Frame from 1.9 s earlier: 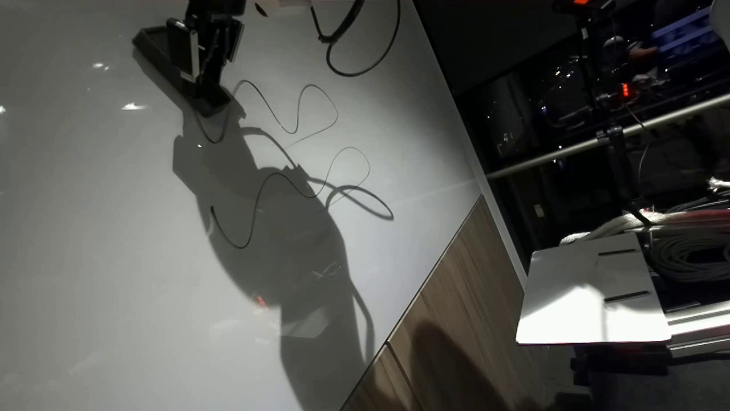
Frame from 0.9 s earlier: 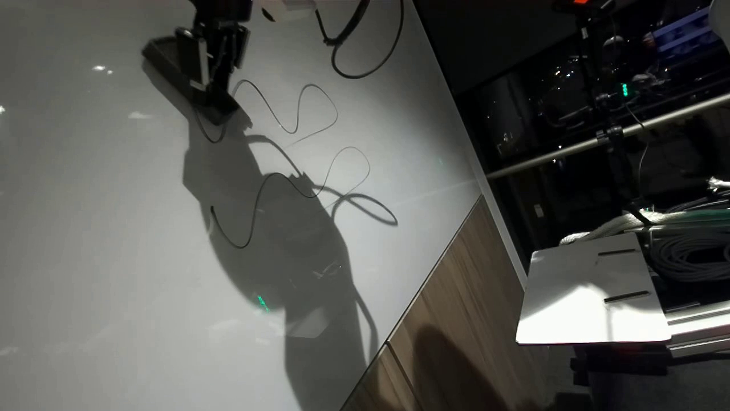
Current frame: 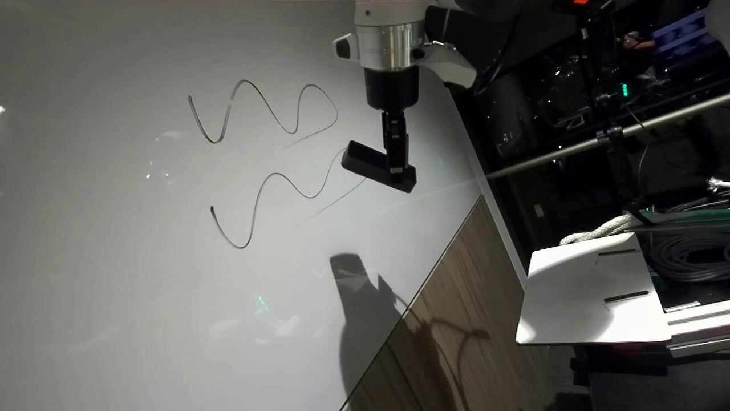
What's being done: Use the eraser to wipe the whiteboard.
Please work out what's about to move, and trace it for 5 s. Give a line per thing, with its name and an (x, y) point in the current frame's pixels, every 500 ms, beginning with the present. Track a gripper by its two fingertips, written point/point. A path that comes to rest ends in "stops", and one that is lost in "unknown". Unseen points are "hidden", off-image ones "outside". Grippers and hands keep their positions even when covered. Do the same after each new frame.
black whiteboard eraser: (379, 167) (292, 116) (297, 107) (307, 100) (326, 97) (332, 100) (314, 117) (280, 126) (205, 124) (182, 118) (215, 101)
gripper: (393, 165)/(395, 181) (308, 117)/(305, 132) (292, 120)/(286, 134) (305, 107)/(298, 120) (342, 102)/(336, 113) (346, 103)/(339, 114) (330, 123)/(322, 136) (300, 133)/(293, 148) (234, 131)/(222, 147) (208, 130)/(194, 147) (238, 108)/(225, 121)

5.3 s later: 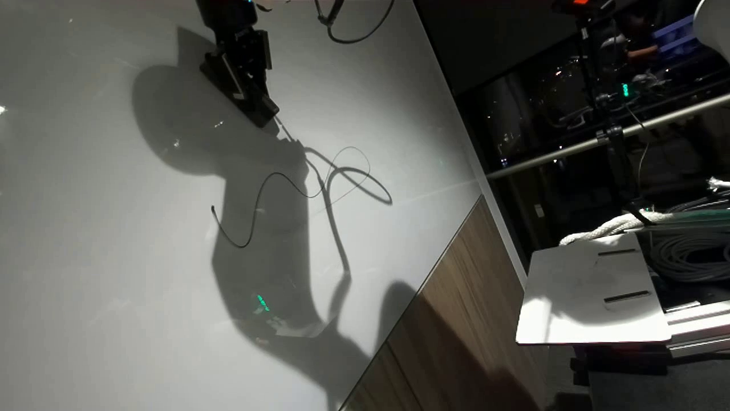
black whiteboard eraser: (240, 90) (292, 96) (363, 123) (378, 135) (354, 140) (330, 148) (292, 170) (225, 215) (215, 234) (234, 238) (287, 222)
gripper: (263, 98)/(251, 110) (309, 100)/(299, 110) (378, 130)/(371, 141) (392, 138)/(387, 148) (364, 145)/(359, 155) (342, 155)/(336, 165) (310, 175)/(303, 187) (246, 223)/(236, 239) (237, 250)/(226, 269) (246, 244)/(237, 264) (303, 224)/(302, 242)

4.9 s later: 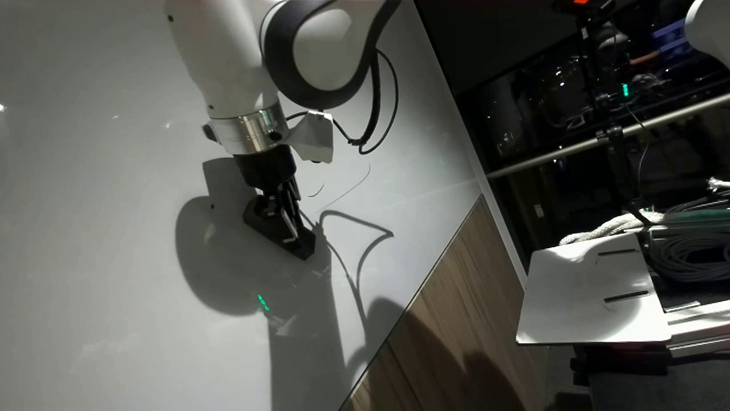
black whiteboard eraser: (279, 227) (332, 188) (360, 161) (376, 141) (345, 149) (309, 151) (304, 180) (284, 200) (270, 194) (323, 157) (391, 138)
gripper: (297, 228)/(295, 247) (345, 189)/(342, 206) (388, 149)/(384, 164) (399, 131)/(395, 143) (353, 155)/(348, 168) (324, 155)/(319, 169) (326, 174)/(323, 189) (294, 212)/(291, 231) (290, 193)/(287, 212) (339, 156)/(335, 170) (407, 141)/(405, 150)

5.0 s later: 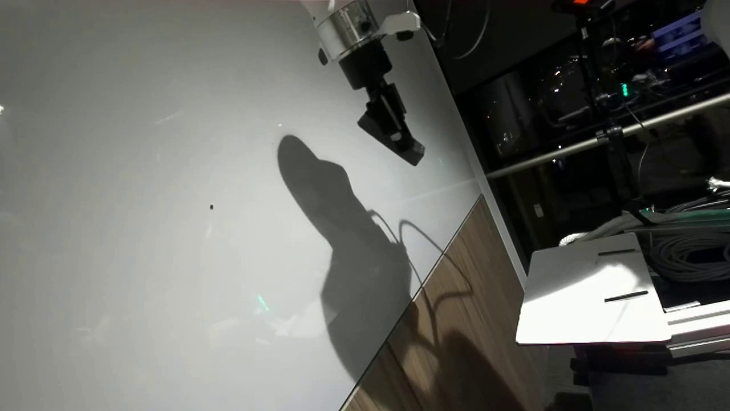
black whiteboard eraser: (391, 138) (466, 161) (488, 206) (503, 229) (522, 245) (535, 255) (542, 264) (541, 269) (537, 280) stops
gripper: (407, 141)/(405, 150) (484, 159)/(484, 167) (503, 206)/(503, 216) (518, 227)/(517, 238) (541, 243)/(540, 255) (555, 252)/(555, 265) (559, 261)/(559, 275) (559, 262)/(559, 276) (548, 257)/(547, 280) (532, 254)/(529, 276) (493, 217)/(490, 235)

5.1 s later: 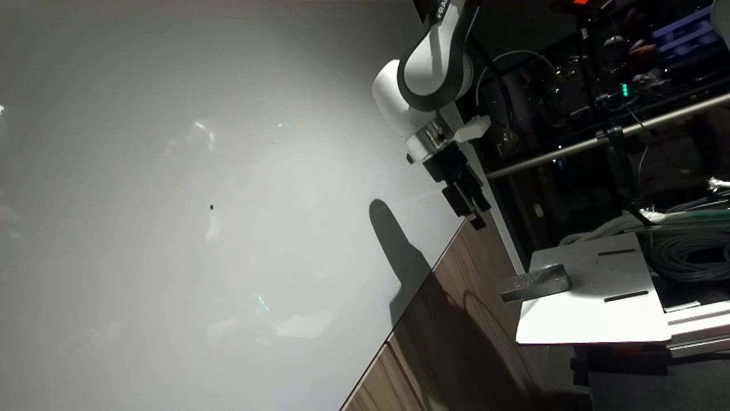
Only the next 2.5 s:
gripper: (486, 210)/(482, 227) (453, 164)/(444, 176) (460, 155)/(452, 166) stops

